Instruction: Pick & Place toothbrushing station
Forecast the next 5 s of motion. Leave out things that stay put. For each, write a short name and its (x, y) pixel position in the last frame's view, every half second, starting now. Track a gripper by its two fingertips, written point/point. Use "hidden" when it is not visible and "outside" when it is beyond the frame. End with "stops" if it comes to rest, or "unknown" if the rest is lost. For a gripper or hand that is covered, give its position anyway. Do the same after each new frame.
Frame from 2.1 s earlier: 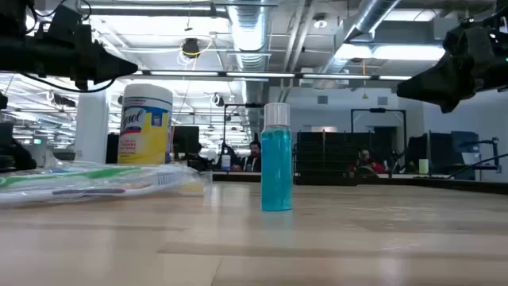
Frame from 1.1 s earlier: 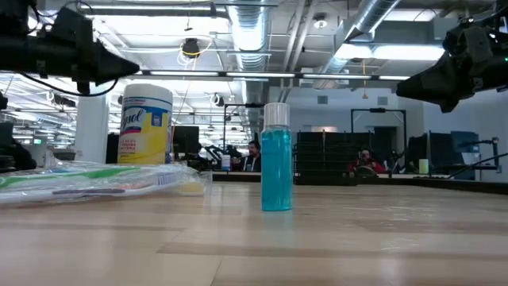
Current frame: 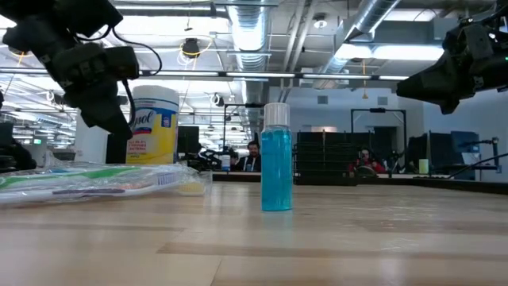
orange toothbrush in clear wrapper: (102, 175) (102, 175) (102, 175) (102, 174) (108, 162) (133, 128) (173, 81) (207, 59) (239, 51) (254, 48) (259, 49)
robot's left gripper: (129, 138)/(129, 136) (122, 161)/(123, 158) (120, 178)/(121, 176) (121, 179)/(121, 179) (135, 149)/(135, 149) (161, 99)/(161, 99) (189, 43)/(189, 43) (217, 29)/(217, 29) (246, 17)/(246, 17) (263, 21)/(263, 21) (263, 20)/(263, 20)
robot's right gripper: (399, 88)/(398, 92) (399, 87)/(398, 92) (399, 87)/(398, 92) (399, 87)/(398, 92) (399, 87)/(398, 92) (397, 67)/(396, 73) (390, 36)/(388, 43) (354, 23)/(354, 29) (303, 33)/(303, 38) (278, 32)/(279, 38) (278, 27)/(278, 33)

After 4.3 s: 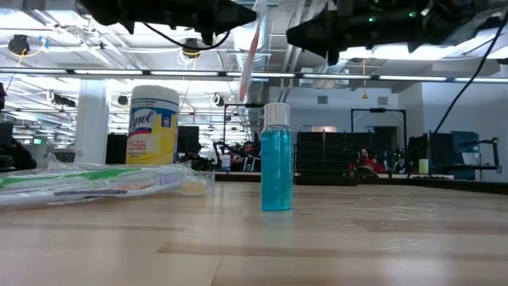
orange toothbrush in clear wrapper: (252, 48) (257, 48) (262, 49) (269, 51) (279, 57) (281, 62) (292, 82) (308, 94) (325, 99) (337, 105) (343, 113)
robot's left gripper: (256, 16)/(256, 16) (263, 21)/(263, 21) (265, 18)/(265, 18) (272, 20)/(272, 20) (282, 23)/(282, 23) (276, 34)/(276, 34) (245, 39)/(246, 37) (237, 49)/(237, 47) stops
robot's right gripper: (287, 34)/(287, 39) (278, 29)/(278, 34) (278, 25)/(278, 30) (278, 26)/(278, 32) (278, 31)/(278, 35) (279, 39)/(279, 39) (288, 70)/(288, 70) (303, 85)/(303, 85) (325, 85)/(325, 85) (333, 93)/(333, 93) (340, 102)/(340, 102)

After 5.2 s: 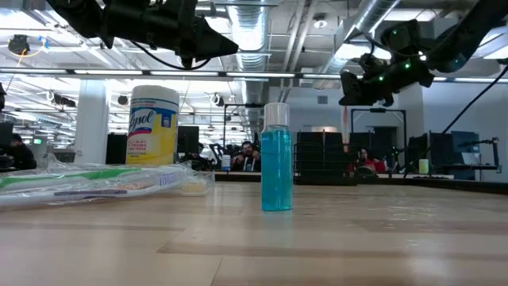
orange toothbrush in clear wrapper: (345, 116) (341, 128) (337, 139) (338, 144) (343, 144) (344, 143) stops
robot's right gripper: (341, 102)/(341, 102) (336, 113)/(337, 113) (332, 130)/(332, 130) (337, 131)/(340, 131) (336, 119)/(345, 121) (341, 99)/(349, 101) (330, 81)/(334, 86) (313, 90)/(312, 96) (297, 112)/(297, 118) (283, 128)/(284, 134) (282, 130)/(282, 134)

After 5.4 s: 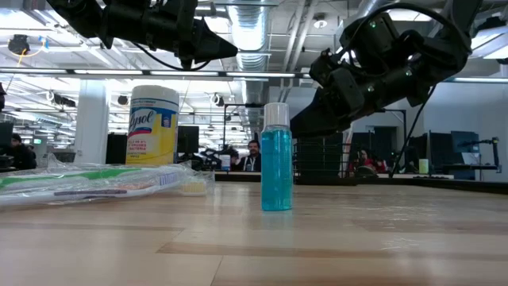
robot's right gripper: (282, 131)/(282, 135) (282, 131)/(282, 135) (282, 131)/(282, 135) (282, 132)/(282, 135) (283, 136)/(283, 137) (277, 131)/(277, 132) (270, 128)/(272, 132) (256, 153)/(261, 157) (241, 176)/(245, 177) (246, 173)/(250, 172) (248, 173)/(254, 171)

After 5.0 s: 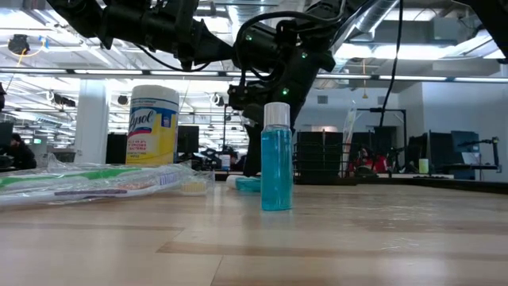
small blue mouthwash bottle: (250, 184) (250, 184) (248, 184) (248, 182) (254, 177) (259, 161) (274, 134) (298, 122) (312, 124) (318, 123) (323, 129)
robot's right gripper: (248, 173)/(254, 171) (250, 179)/(256, 176) (247, 196)/(254, 193) (250, 195)/(253, 193) (253, 187)/(256, 186) (252, 169)/(255, 169) (271, 140)/(274, 140) (292, 121)/(295, 122) (301, 124)/(305, 125) (305, 120)/(309, 120) (318, 122)/(322, 124)

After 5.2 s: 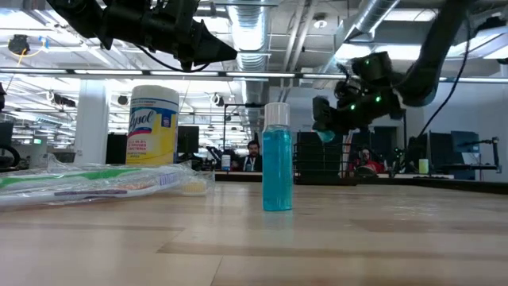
small blue mouthwash bottle: (325, 133) (323, 135) (321, 137) (321, 138) (320, 138) (321, 145) (323, 155) (324, 161) stops
robot's right gripper: (314, 129)/(318, 130) (310, 134)/(314, 135) (309, 135)/(314, 137) (309, 135)/(314, 137) (308, 136)/(313, 137) (308, 138)/(313, 140) (306, 137)/(315, 140) (304, 136)/(312, 139) (297, 133)/(304, 136) (302, 131)/(309, 133) (297, 119)/(304, 122)

